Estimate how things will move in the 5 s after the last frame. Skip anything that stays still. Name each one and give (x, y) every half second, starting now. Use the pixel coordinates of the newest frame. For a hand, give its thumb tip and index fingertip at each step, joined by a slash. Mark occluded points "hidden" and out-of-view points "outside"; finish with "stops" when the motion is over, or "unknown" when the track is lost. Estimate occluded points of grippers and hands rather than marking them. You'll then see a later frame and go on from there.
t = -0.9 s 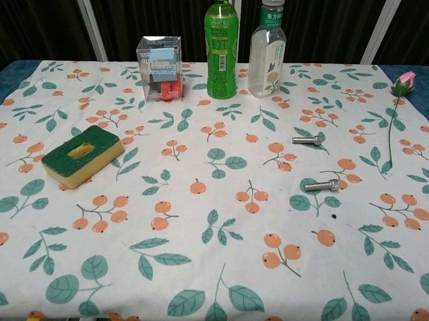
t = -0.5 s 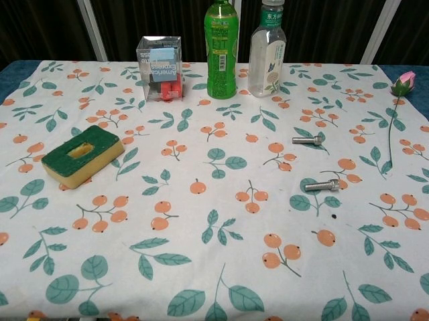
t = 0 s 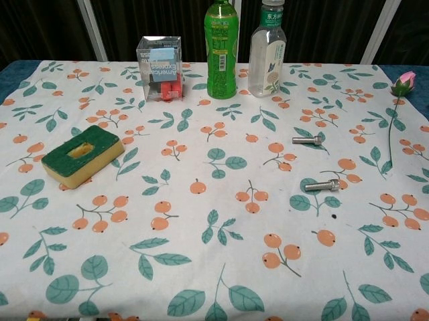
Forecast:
silver metal bolt: (308, 140) (308, 140) (308, 140) (308, 139) (311, 132) (322, 125) (334, 121) (339, 121) (338, 121) (337, 121) hidden
right robot hand: outside (312, 140)/(295, 114) (300, 148)/(292, 136) (300, 145)/(295, 140) (305, 137)/(300, 134) (317, 129)/(311, 123) (334, 121)/(328, 115) (344, 115)/(339, 110) (345, 115)/(339, 110) (342, 104)/(325, 84) (330, 156)/(309, 138)

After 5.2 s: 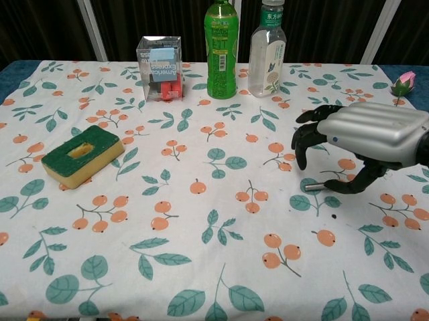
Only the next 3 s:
silver metal bolt: (322, 186) (322, 185) (322, 183) (317, 179) (309, 173) (307, 169) (311, 166)
right robot hand: (325, 184)/(302, 168) (316, 191)/(300, 178) (315, 191)/(305, 184) (314, 187)/(305, 182) (310, 177)/(302, 172) (308, 168)/(299, 162) (307, 163)/(294, 158)

